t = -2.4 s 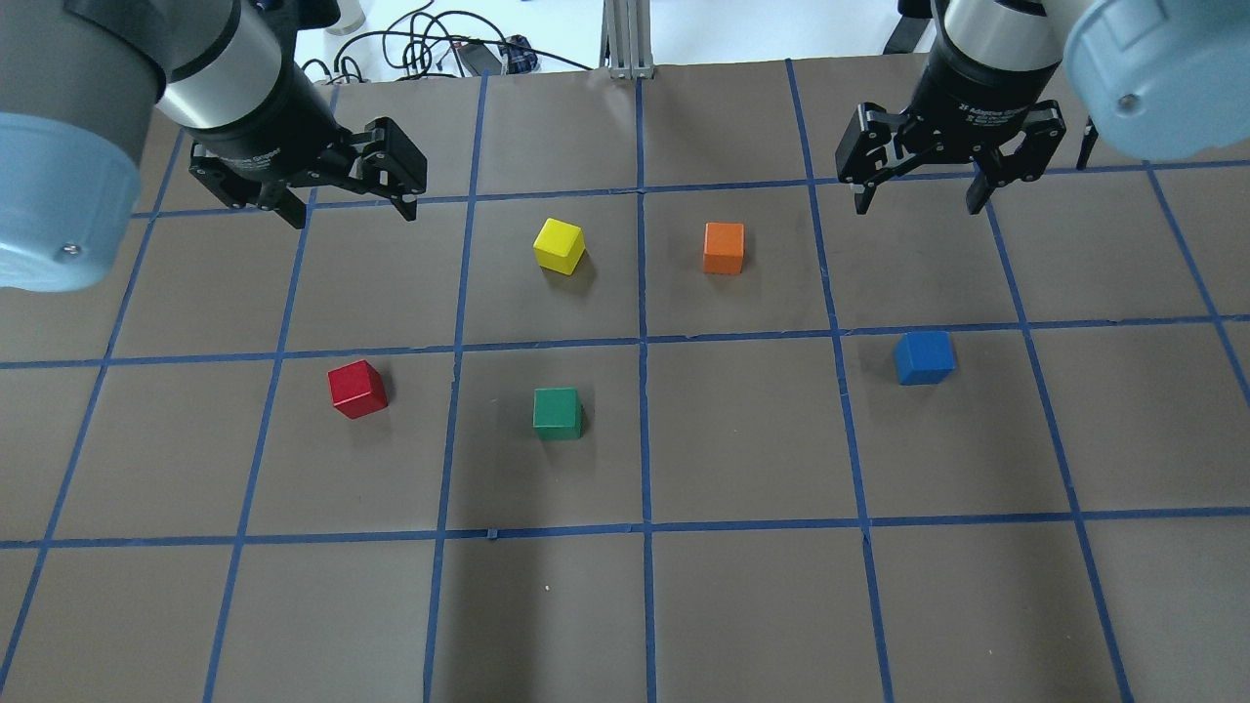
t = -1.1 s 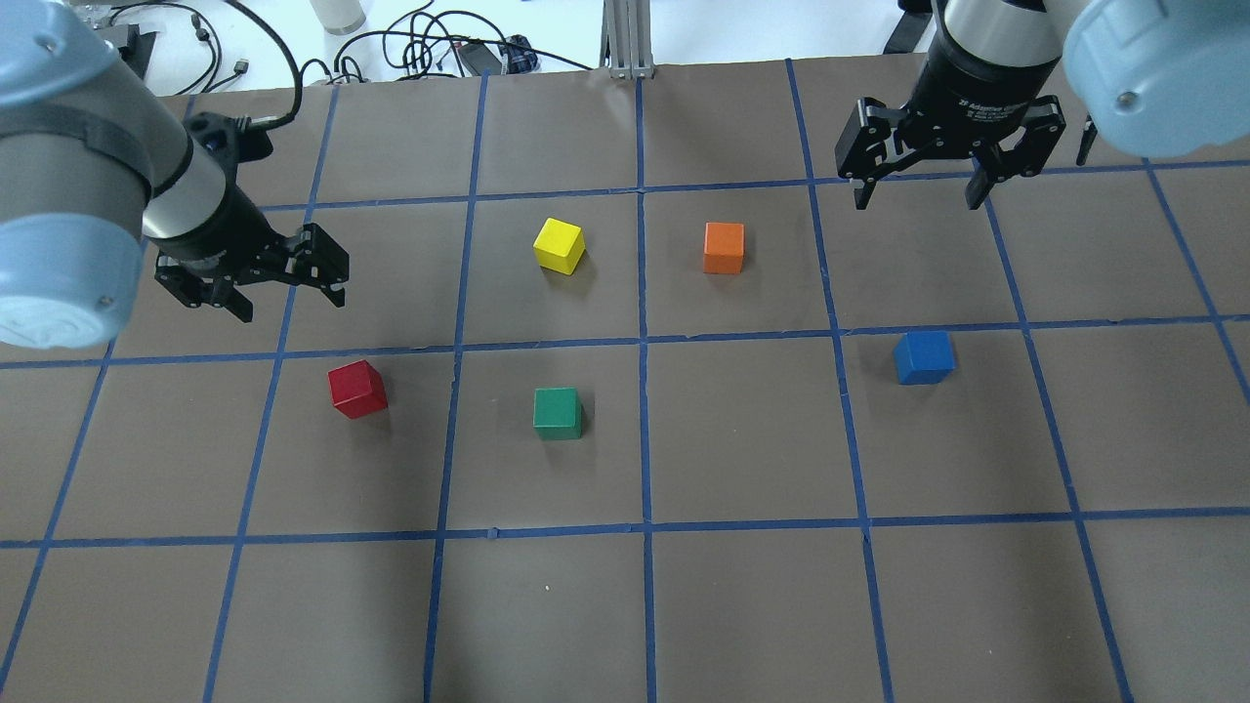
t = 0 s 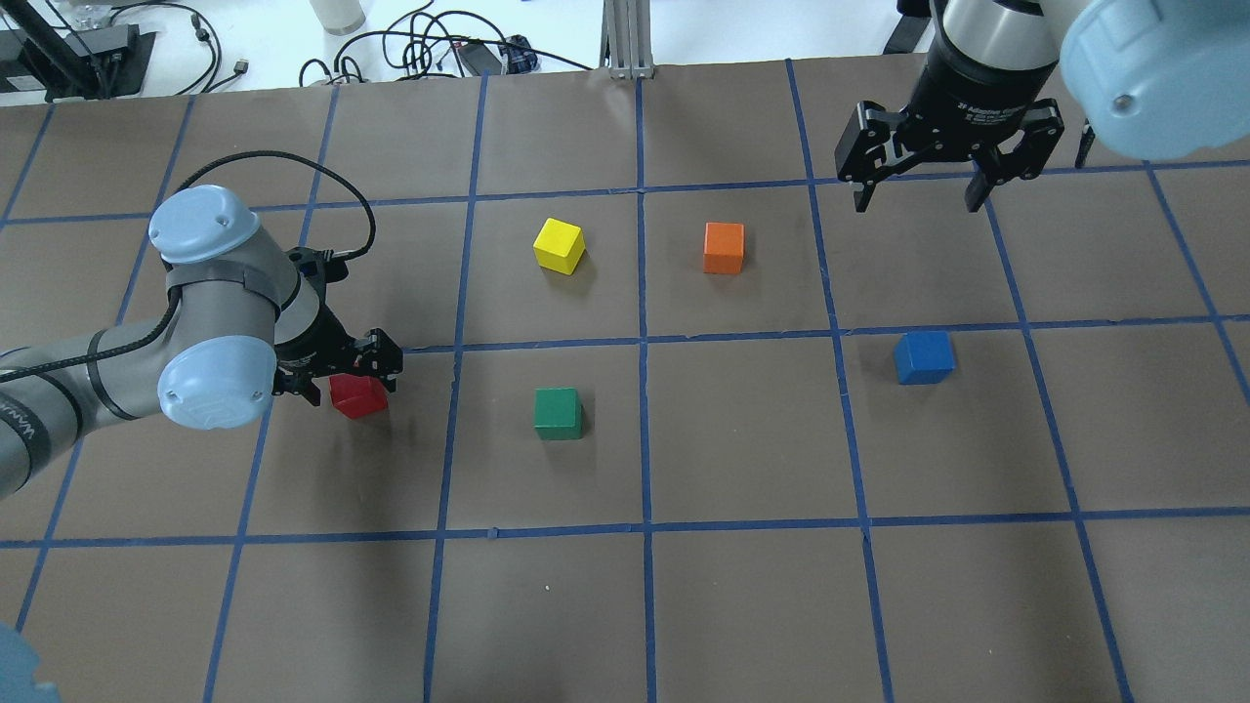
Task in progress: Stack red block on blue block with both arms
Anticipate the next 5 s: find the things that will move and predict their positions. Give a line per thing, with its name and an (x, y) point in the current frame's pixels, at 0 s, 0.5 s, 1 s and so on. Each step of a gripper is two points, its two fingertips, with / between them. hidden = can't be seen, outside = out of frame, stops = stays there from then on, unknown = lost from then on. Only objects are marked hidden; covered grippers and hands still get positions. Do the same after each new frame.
red block: (357, 389) (348, 383) (380, 304) (556, 286) (606, 317) (655, 348) (689, 369) stops
robot's left gripper: (320, 399)/(389, 386) (328, 396)/(369, 389) (355, 307)/(398, 304) (533, 293)/(577, 291) (641, 338)/(685, 336) (665, 370)/(706, 368) (659, 370)/(718, 366) (584, 282)/(660, 269) (413, 223)/(497, 208) (332, 232)/(423, 218) (309, 256)/(399, 244)
robot's right gripper: (863, 204)/(964, 204) (863, 204)/(965, 204) (864, 202)/(966, 202) (869, 202)/(972, 201) (870, 202)/(973, 201) (870, 200)/(973, 200) (869, 199)/(972, 199) (843, 209)/(944, 213) (698, 259)/(786, 267) (654, 316)/(731, 322) (659, 345)/(731, 351)

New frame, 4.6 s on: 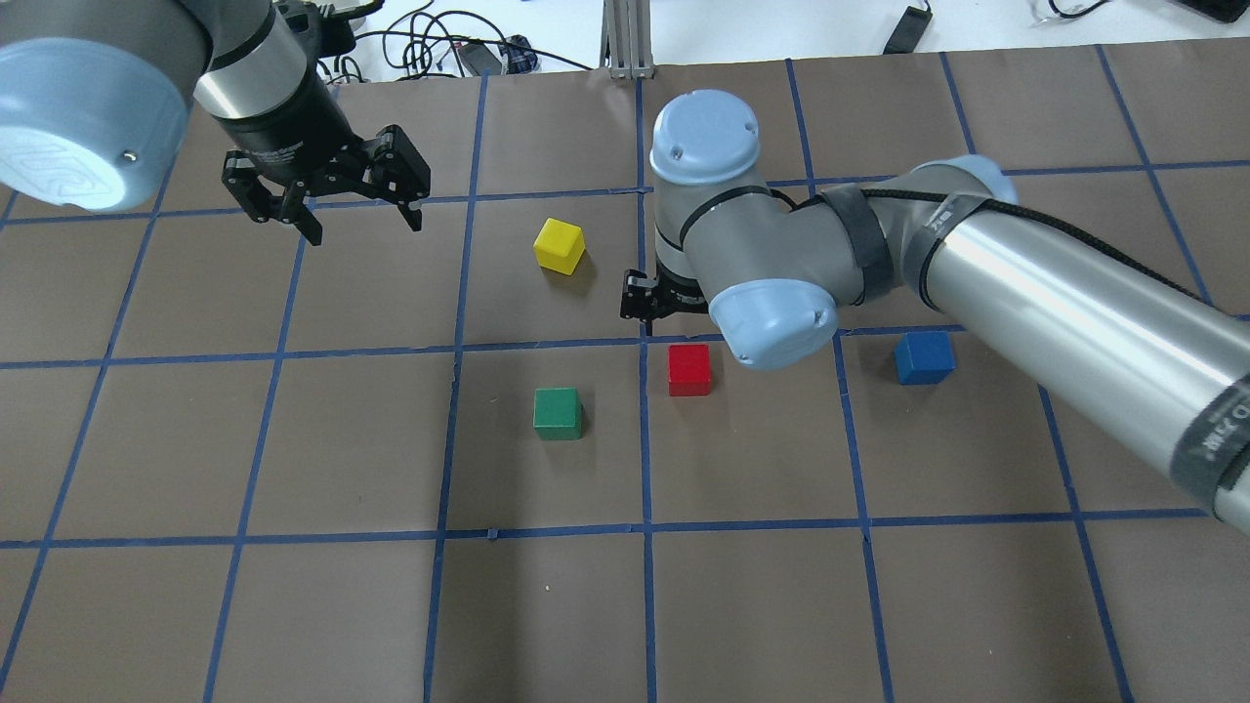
red block: (689, 369) (689, 369) (691, 368) (709, 353) (780, 332) (907, 305) (940, 330) stops
robot's left gripper: (323, 238)/(414, 224) (309, 260)/(399, 248) stops
robot's right gripper: (655, 326)/(730, 332) (660, 349)/(731, 356) (662, 365)/(727, 371) (675, 364)/(719, 368) (750, 320)/(794, 324) (885, 300)/(932, 301) (917, 329)/(962, 331) (916, 340)/(961, 341) (915, 342)/(960, 343) (913, 339)/(961, 340) (912, 320)/(973, 320)

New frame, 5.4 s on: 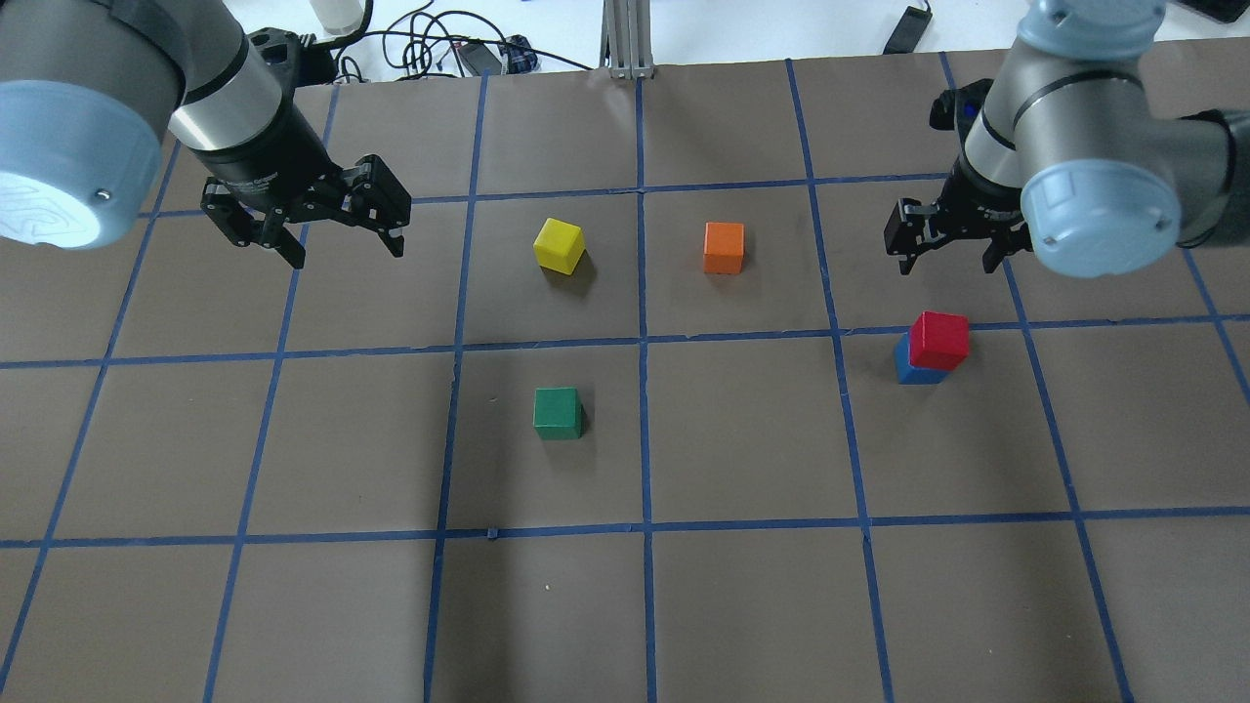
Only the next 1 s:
robot's right gripper: (907, 268)/(982, 267) (890, 222)/(984, 224) (890, 188)/(992, 194)

